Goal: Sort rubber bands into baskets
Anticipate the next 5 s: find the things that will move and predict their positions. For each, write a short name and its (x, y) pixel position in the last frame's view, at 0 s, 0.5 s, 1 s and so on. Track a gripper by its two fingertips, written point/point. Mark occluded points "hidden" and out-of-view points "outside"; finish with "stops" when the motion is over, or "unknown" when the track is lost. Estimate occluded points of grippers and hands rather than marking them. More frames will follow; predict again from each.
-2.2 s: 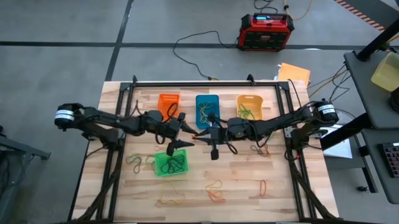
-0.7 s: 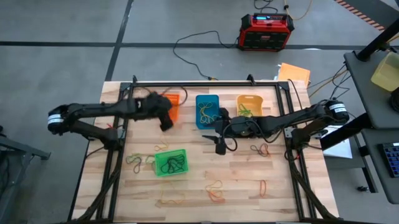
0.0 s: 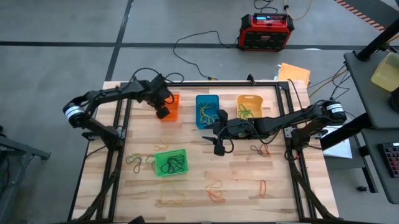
small yellow rubber band: (162, 146) (162, 146) (162, 146) (162, 146) (162, 146) (162, 146) (162, 146) hidden hidden hidden (174, 129)
robot's left gripper: (163, 105)/(163, 105) (163, 103)/(164, 105) (162, 100)/(164, 104) (166, 117)/(167, 121) (162, 133)/(163, 137) (159, 132)/(162, 135) (159, 132)/(163, 135) (160, 134)/(163, 137) (161, 136)/(161, 136) (164, 131)/(164, 131) (171, 126)/(171, 126)
robot's right gripper: (202, 136)/(203, 128) (202, 134)/(203, 126) (202, 134)/(204, 126) (202, 134)/(204, 127) (203, 135)/(204, 127) (203, 135)/(204, 127) (203, 135)/(204, 127) (203, 135)/(204, 127) (203, 135)/(204, 127) (203, 135)/(204, 127) (192, 137)/(194, 129)

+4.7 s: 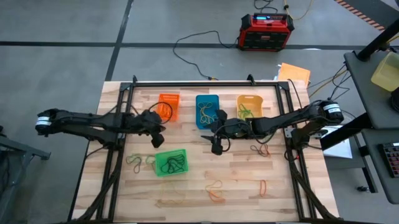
small yellow rubber band: hidden (174, 129) (182, 126) (184, 126) (185, 127) hidden (204, 114) stops
robot's left gripper: (165, 129)/(165, 129) (173, 125)/(173, 125) (181, 121)/(181, 121) (183, 121)/(183, 121) (182, 118)/(183, 122) (179, 115)/(180, 123) (180, 118)/(182, 125) (175, 135)/(176, 141) (153, 146)/(154, 153) (144, 160)/(145, 168) (146, 157)/(148, 164)
robot's right gripper: (201, 136)/(203, 128) (190, 136)/(191, 127) (179, 133)/(182, 123) (180, 127)/(180, 126) (184, 126)/(184, 126) (202, 105)/(202, 105) (203, 105)/(206, 101) (199, 127)/(201, 121) (201, 142)/(203, 135) (205, 143)/(206, 135) (204, 141)/(206, 134)

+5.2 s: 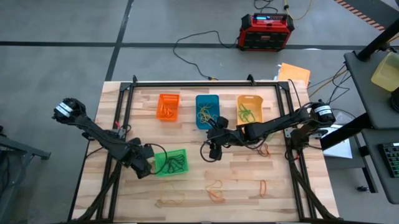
green rubber band: (150, 160) (150, 160) (149, 154) (162, 138) (175, 137) (186, 135) (189, 135) (191, 136) (192, 135) (208, 130) (234, 121)
robot's left gripper: (145, 155)/(147, 162) (146, 159)/(146, 159) (146, 150)/(146, 150) (158, 132)/(158, 132) (173, 134)/(173, 134) (182, 131)/(182, 131) (186, 131)/(186, 131) (191, 130)/(191, 130) (191, 131)/(191, 131) (189, 128)/(190, 133) (188, 127)/(190, 134)
robot's right gripper: (204, 141)/(206, 134) (204, 141)/(205, 133) (203, 141)/(205, 133) (197, 140)/(198, 131) (194, 141)/(195, 132) (192, 138)/(194, 131) (190, 136)/(192, 129) (190, 139)/(191, 131) (190, 134)/(190, 134) (193, 132)/(193, 132) (235, 105)/(235, 105)

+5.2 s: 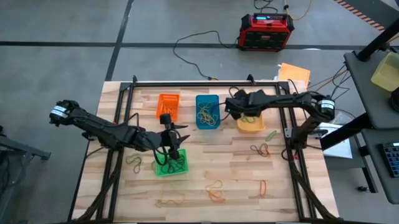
robot's left gripper: (188, 127)/(190, 134) (188, 127)/(190, 134) (187, 128)/(189, 136) (177, 152)/(176, 161) (174, 177)/(171, 185) (172, 190)/(169, 197) (171, 199)/(169, 207) (169, 201)/(168, 205) (170, 203)/(170, 203) (181, 188)/(181, 188) (177, 195)/(177, 195)
robot's right gripper: (247, 102)/(247, 102) (249, 102)/(252, 100) (245, 103)/(251, 100) (232, 118)/(237, 113) (229, 128)/(234, 123) (229, 132)/(233, 127) (229, 136)/(233, 131) (230, 137)/(233, 131) (230, 137)/(233, 132) (228, 137)/(231, 132) (226, 139)/(229, 134)

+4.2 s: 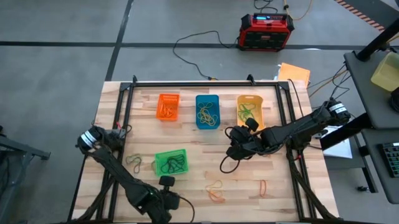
large yellow rubber band: hidden hidden hidden hidden hidden (181, 193) (183, 191) (186, 188) (188, 185) (192, 178) (194, 178)
robot's left gripper: (174, 200)/(174, 200) (181, 186)/(181, 186) (177, 195)/(177, 195) (179, 191)/(180, 196) (177, 186)/(179, 192) (177, 189)/(177, 191) (177, 189)/(177, 189) (183, 185)/(183, 185) (189, 177)/(189, 177) (194, 170)/(194, 170) (196, 169)/(196, 169)
robot's right gripper: (230, 137)/(233, 132) (224, 139)/(227, 133) (226, 139)/(229, 134) (225, 139)/(228, 134) (225, 139)/(228, 134) (224, 140)/(228, 134) (222, 145)/(225, 139) (215, 158)/(215, 151) (207, 171)/(206, 163) (194, 181)/(193, 167) (189, 178)/(188, 172)

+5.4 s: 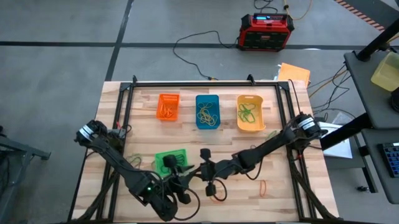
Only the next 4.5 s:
large yellow rubber band: (195, 180) (197, 182) (198, 183) hidden hidden (205, 156) (205, 135) (205, 115) stops
robot's left gripper: (195, 166)/(196, 170) (183, 157)/(186, 167) (182, 159)/(184, 168) (181, 159)/(184, 167) (181, 158)/(183, 167) (180, 163)/(181, 171) (175, 151)/(176, 158) (169, 135)/(170, 142) (163, 144)/(164, 151) (146, 165)/(147, 172)
robot's right gripper: (190, 174)/(190, 174) (201, 169)/(201, 169) (201, 180)/(200, 175) (197, 189)/(195, 178) (198, 184)/(198, 183) (202, 177)/(202, 177) (205, 128)/(205, 128) (209, 103)/(209, 102) (208, 110)/(209, 104) (206, 123)/(206, 118)

